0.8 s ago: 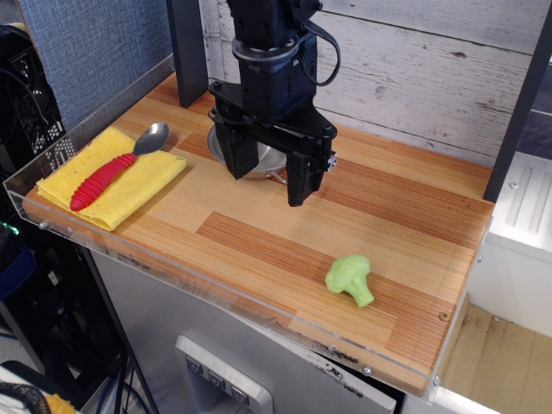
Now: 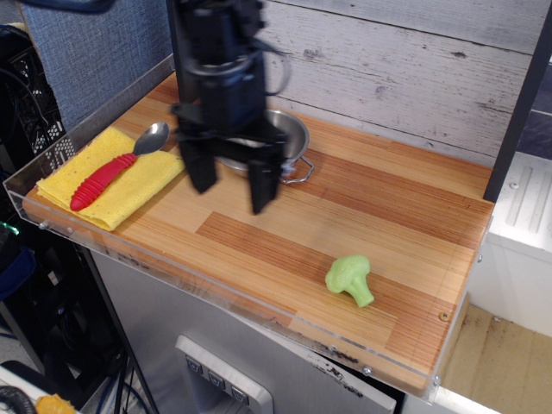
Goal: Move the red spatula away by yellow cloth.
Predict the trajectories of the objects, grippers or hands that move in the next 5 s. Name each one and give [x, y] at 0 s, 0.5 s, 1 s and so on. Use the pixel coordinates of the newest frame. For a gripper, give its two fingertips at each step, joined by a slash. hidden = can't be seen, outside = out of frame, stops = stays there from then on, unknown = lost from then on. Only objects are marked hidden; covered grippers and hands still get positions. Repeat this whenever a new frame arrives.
red-handled metal spoon: [117, 167] [117, 167] [117, 167] [117, 167] [117, 167] [117, 167] [117, 167] [108, 157] [131, 120] [223, 114] [331, 144]
black robot gripper: [203, 189]/[260, 211] [142, 166]/[191, 189] [81, 144]/[123, 166] [83, 156]/[123, 179] [66, 166]/[107, 187] [70, 173]/[111, 194] [77, 180]/[107, 195] [71, 174]/[96, 185] [93, 141]/[118, 152] [185, 140]/[214, 151] [295, 173]/[329, 185]

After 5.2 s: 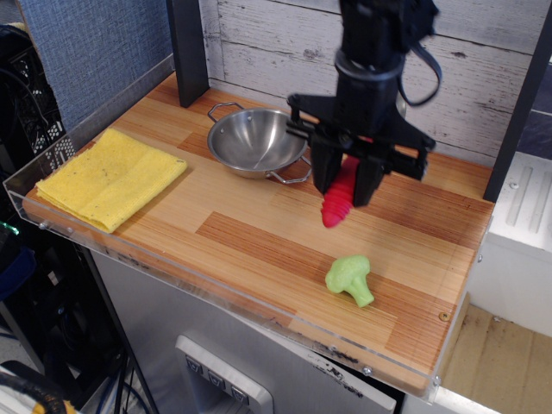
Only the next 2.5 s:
red-handled metal spoon: [361, 161] [409, 189] [411, 212] stops
black robot gripper: [325, 192]/[361, 204] [380, 213]/[417, 226] [385, 235]/[420, 248] [352, 211]/[398, 226] [320, 187]/[376, 205] [288, 163]/[355, 184]

